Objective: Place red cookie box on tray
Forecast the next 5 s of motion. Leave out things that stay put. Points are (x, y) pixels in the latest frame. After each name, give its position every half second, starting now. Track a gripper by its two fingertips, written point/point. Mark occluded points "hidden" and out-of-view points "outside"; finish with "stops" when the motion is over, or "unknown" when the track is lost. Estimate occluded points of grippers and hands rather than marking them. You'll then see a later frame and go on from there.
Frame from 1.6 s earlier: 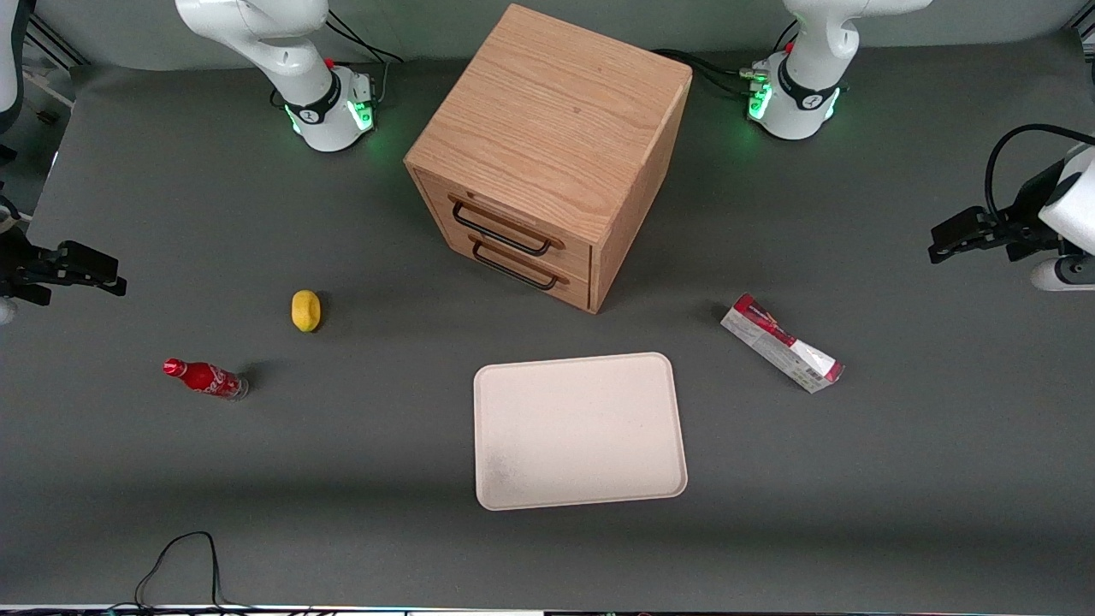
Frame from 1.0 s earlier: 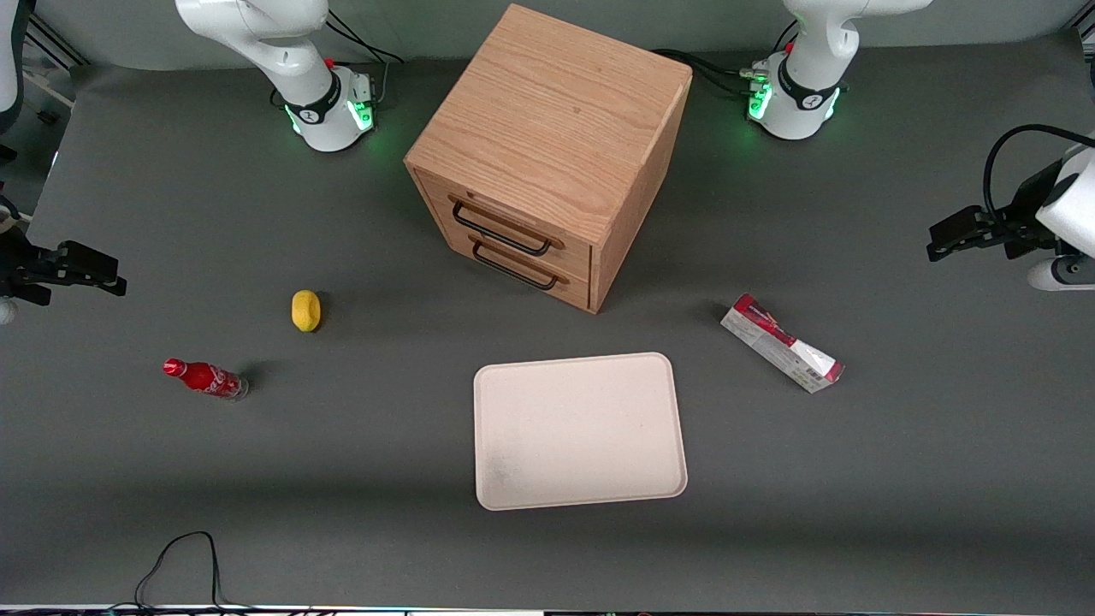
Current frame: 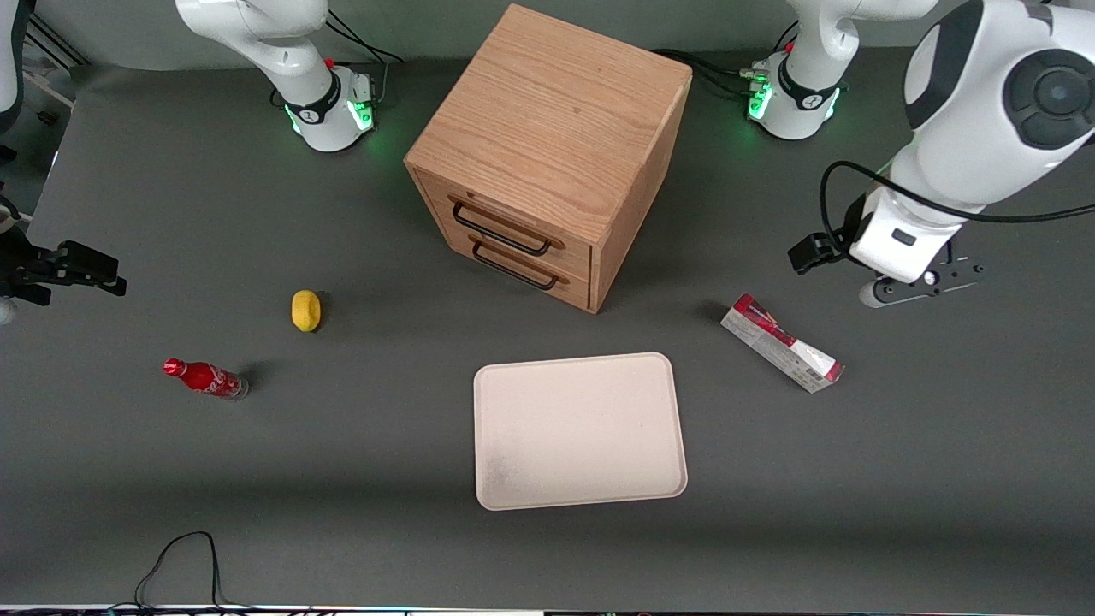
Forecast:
red cookie box: (782, 342) (782, 342) (782, 342) (782, 342) (782, 342) (782, 343) (781, 347) (810, 329) (857, 288) (838, 298) (732, 353)
gripper: (801, 268)/(862, 253) (809, 288)/(850, 247) (809, 318)/(829, 271) (784, 342)/(804, 300) (771, 359)/(789, 319) (776, 362)/(789, 329) (781, 348)/(782, 346) (808, 340)/(809, 338) (870, 273)/(870, 271) (850, 301)/(852, 300) (718, 360)/(720, 359)

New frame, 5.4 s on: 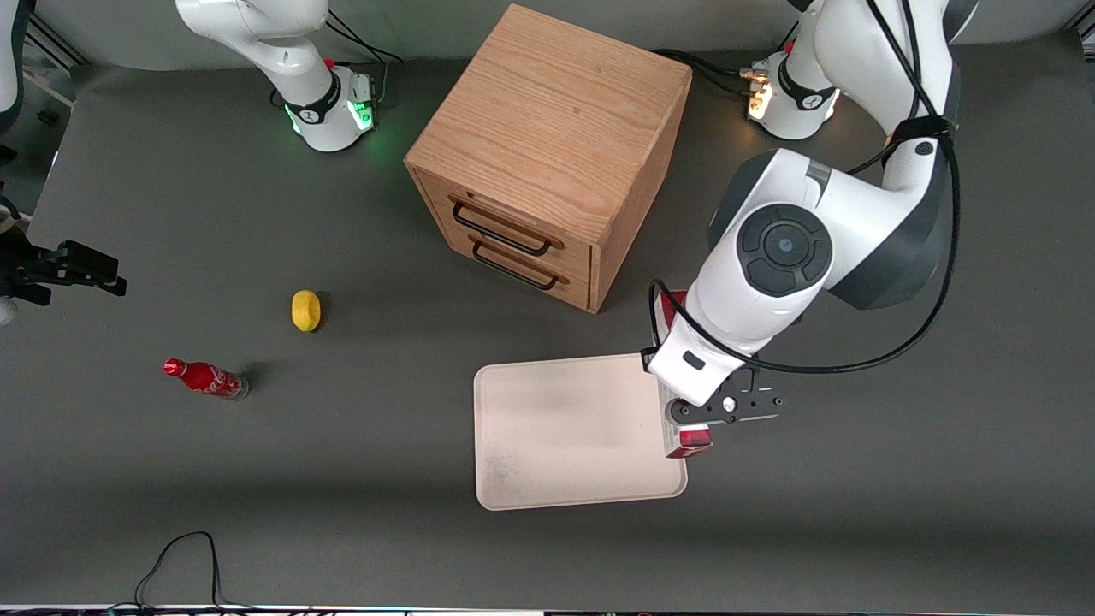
red cookie box: (684, 375) (673, 408) (664, 419) stops
gripper: (678, 374)/(680, 374) (669, 409)/(671, 409) (662, 419)/(664, 419) (659, 425)/(661, 425) (650, 428)/(677, 424) (646, 406)/(700, 400) (668, 332)/(735, 325) (781, 297)/(855, 293) (902, 275)/(977, 276) (928, 274)/(999, 272) (943, 255)/(1017, 251)

